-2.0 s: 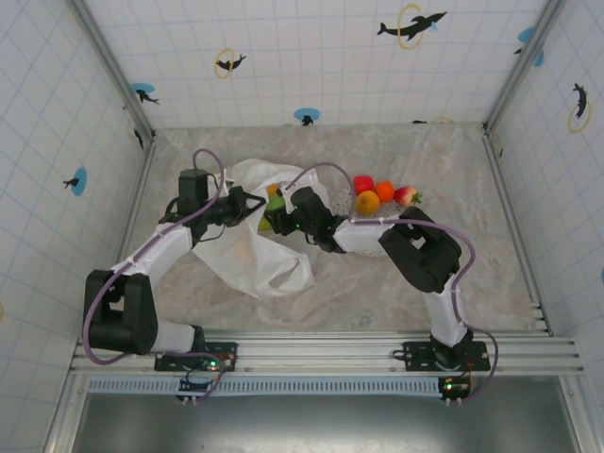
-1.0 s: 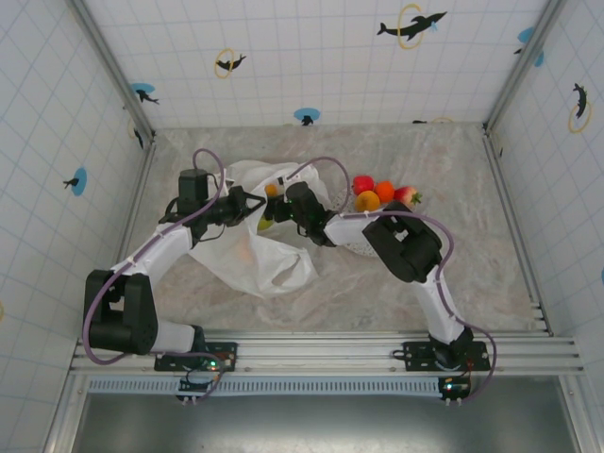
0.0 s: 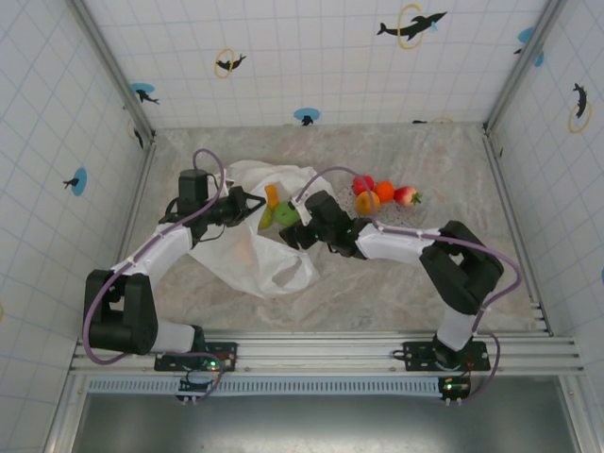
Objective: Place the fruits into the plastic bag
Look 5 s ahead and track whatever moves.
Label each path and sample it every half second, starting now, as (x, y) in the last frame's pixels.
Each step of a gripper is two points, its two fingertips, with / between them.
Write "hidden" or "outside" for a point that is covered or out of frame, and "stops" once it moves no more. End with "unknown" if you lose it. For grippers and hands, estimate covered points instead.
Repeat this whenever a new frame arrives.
white plastic bag: (261, 227) (262, 228) (262, 227) (263, 227) (267, 224) (272, 219) (273, 218) (276, 225) stops
green apple: (286, 213) (286, 213) (286, 213) (285, 213) (290, 210) (299, 207) (302, 210) (310, 220) hidden hidden hidden
yellow-green pear: (263, 219) (263, 219) (263, 219) (263, 219) (270, 219) (280, 221) stops
yellow-orange mango: (269, 196) (269, 196) (269, 196) (269, 196) (275, 197) (284, 199) stops
robot's left gripper: (264, 201)/(264, 201) (265, 202)/(265, 202) (265, 202)/(265, 202) (265, 202)/(265, 202) (260, 200)/(260, 200) (243, 181)/(243, 181) (233, 176)/(233, 176) (249, 188)/(249, 188) (253, 191)/(253, 191) stops
robot's right gripper: (281, 232)/(306, 215) (309, 248)/(330, 235) (318, 231)/(337, 230) (315, 223)/(321, 224) (321, 205)/(321, 205) (318, 203)/(318, 203) (324, 204)/(324, 204) (326, 224)/(334, 223) (350, 206)/(377, 203) (356, 200)/(384, 199) (350, 197)/(378, 193)

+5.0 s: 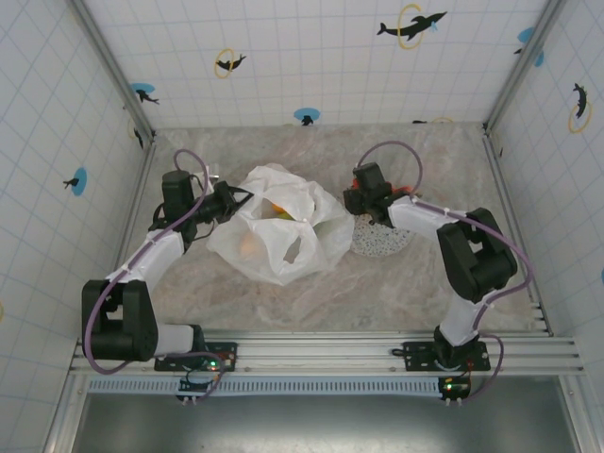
yellow-orange round fruit: hidden hidden hidden hidden hidden (318, 235) (295, 228) (275, 225) (270, 236) (287, 257) (289, 259)
robot's right gripper: (350, 197)/(378, 192) (352, 202)/(377, 196) (351, 205)/(374, 199) (356, 204)/(377, 198) (343, 228)/(363, 218) (308, 241)/(324, 230) (282, 237)/(297, 225) (259, 237)/(274, 225) (252, 235)/(269, 222) (257, 234)/(279, 218) (282, 224)/(308, 209)

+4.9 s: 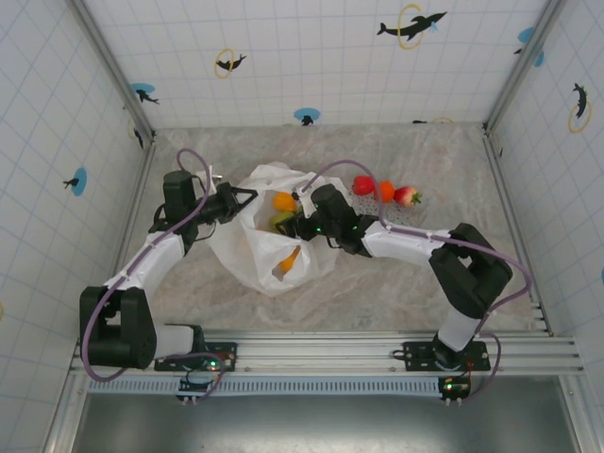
red-yellow fruit with green leaves: (407, 196) (407, 196) (407, 196) (407, 196) (407, 196) (407, 197) (409, 194) (415, 184) (393, 191) (346, 219) (322, 237)
robot's right gripper: (277, 225)/(302, 210) (296, 228)/(323, 212) (322, 240)/(346, 221) (376, 198)/(410, 195) (406, 190)/(434, 201) (400, 187)/(421, 198) (400, 190)/(414, 198) (405, 185)/(418, 192) (392, 175)/(407, 178) (338, 235)/(351, 228) (313, 249)/(325, 241)

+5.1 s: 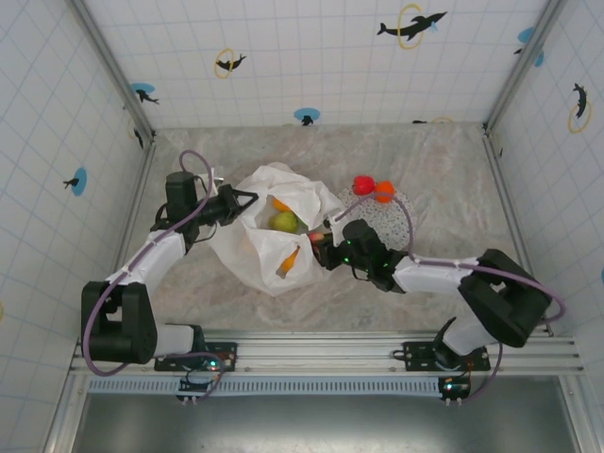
red-yellow fruit with green leaves: (319, 240) (291, 226) (271, 215) (268, 216) (264, 216) stops
deep orange tangerine: (384, 192) (384, 192) (384, 192) (384, 192) (384, 192) (384, 192) (384, 192) (384, 192) (384, 192) (386, 195) (381, 210)
robot's right gripper: (308, 245)/(321, 238) (278, 213)/(291, 208) (265, 205)/(284, 199) (272, 217)/(295, 207) (303, 234)/(326, 220) (370, 200)/(401, 199) (379, 193)/(408, 195) (374, 189)/(400, 189) (373, 191)/(394, 190) (379, 195)/(396, 194) (367, 214)/(382, 212)

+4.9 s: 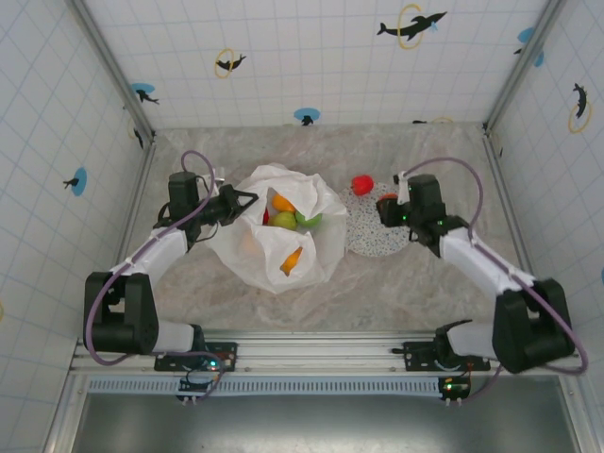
deep orange tangerine: (388, 205) (334, 241) (314, 224) (293, 208) (278, 195) hidden hidden hidden hidden hidden hidden
robot's right gripper: (377, 204)/(393, 203) (325, 243)/(338, 235) (302, 237)/(315, 228) (276, 208)/(290, 201) (268, 196)/(287, 190) (273, 204)/(298, 195) (285, 223)/(309, 212) (304, 231)/(329, 220) (322, 209)/(350, 199) (368, 184)/(399, 187) (348, 170)/(378, 171)

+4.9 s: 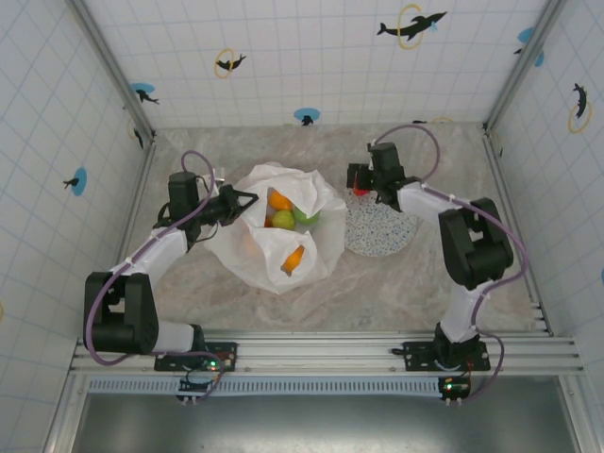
bright red fruit: (362, 185) (362, 186) (361, 186) hidden (345, 232) (323, 233) (295, 216) (292, 209) (288, 201) stops
robot's right gripper: (349, 170)/(380, 172) (348, 179)/(373, 177) (353, 181)/(370, 180) (361, 192)/(380, 190) (331, 234)/(348, 225) (312, 236)/(327, 226) (280, 210)/(295, 203) (277, 195)/(296, 191) (278, 199)/(303, 191) (298, 215)/(323, 204) (329, 214)/(352, 198)

